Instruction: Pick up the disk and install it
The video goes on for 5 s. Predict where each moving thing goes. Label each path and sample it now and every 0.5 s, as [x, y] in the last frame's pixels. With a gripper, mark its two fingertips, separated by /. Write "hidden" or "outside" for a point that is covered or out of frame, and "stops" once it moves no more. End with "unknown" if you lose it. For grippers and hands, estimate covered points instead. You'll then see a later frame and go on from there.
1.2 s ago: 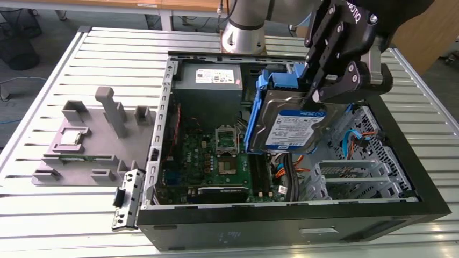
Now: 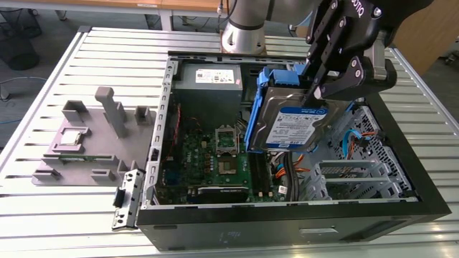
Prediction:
hard disk in blue caddy: [298, 113] [300, 115] [303, 117] [305, 119] [308, 121] [314, 122] [319, 123] [322, 124] [327, 125] [334, 127] [338, 128]
gripper: [303, 87]/[307, 103] [304, 89]/[308, 105] [305, 93]/[309, 110] [308, 93]/[312, 110] [315, 93]/[320, 110] [322, 94]/[327, 110] [327, 96]/[333, 112] [329, 97]/[335, 114] [337, 98]/[343, 114] [346, 98]/[352, 115] [350, 100]/[357, 117]

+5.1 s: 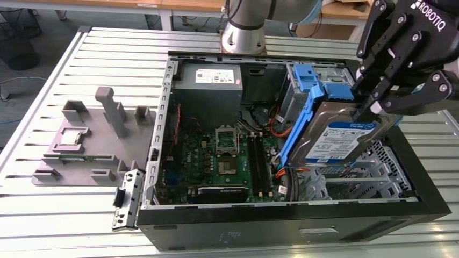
hard disk in blue caddy: [339, 128] [347, 129] [355, 130] [363, 131] [372, 132] [375, 132] [379, 133] [383, 134] stops
gripper: [352, 101]/[359, 118] [359, 103]/[366, 120] [367, 103]/[374, 120] [377, 103]/[385, 120] [387, 104]/[396, 120] [396, 104]/[405, 121] [402, 104]/[411, 121] [403, 106]/[412, 123] [403, 108]/[412, 124] stops

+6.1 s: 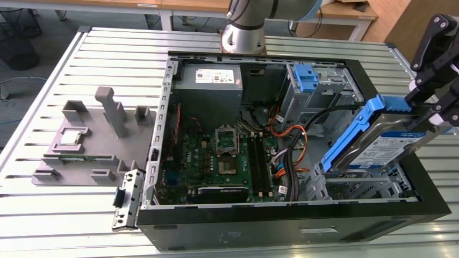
hard disk in blue caddy: [386, 138] [386, 138] [386, 139] [385, 140] [385, 140] [384, 140] [383, 141] [382, 142] [379, 145] [376, 148] [373, 151]
gripper: [401, 110]/[411, 127] [401, 111]/[410, 128] [401, 112]/[411, 128] [400, 113]/[410, 130] [400, 113]/[410, 130] [399, 113]/[409, 130] [399, 113]/[408, 130] [397, 116]/[406, 132] [394, 119]/[403, 135] [390, 123]/[398, 139] [386, 127]/[394, 143]

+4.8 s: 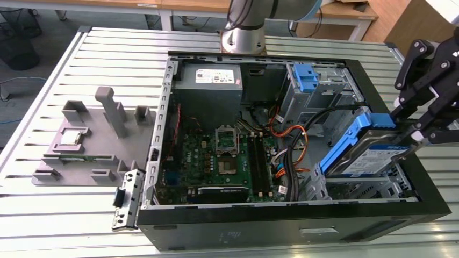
hard disk in blue caddy: [374, 150] [371, 153] [368, 156] [365, 159] [361, 162] [355, 168] [349, 173] [344, 179] stops
gripper: [387, 125]/[396, 142] [383, 129]/[391, 145] [380, 133]/[387, 149] [376, 137]/[383, 153] [373, 141]/[380, 156] [370, 144]/[377, 159] [370, 144]/[377, 159] [369, 141]/[378, 161] [369, 142]/[378, 162] [369, 144]/[377, 164] [366, 146]/[374, 166]

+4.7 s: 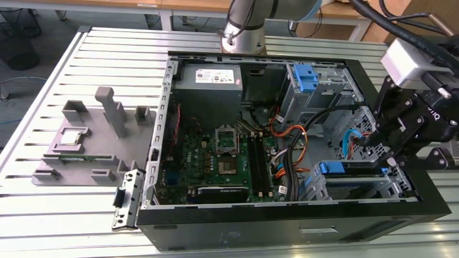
gripper: [368, 145]/[377, 165] [365, 147]/[373, 166] [363, 146]/[371, 165] [362, 145]/[370, 164] stops

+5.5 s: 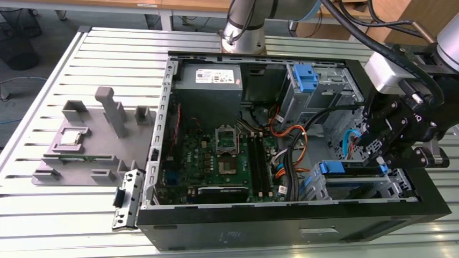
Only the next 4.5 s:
gripper: [360, 144]/[368, 163] [361, 143]/[369, 162] [363, 141]/[371, 160] [364, 140]/[372, 159] [363, 139]/[371, 157] [362, 137]/[370, 155] stops

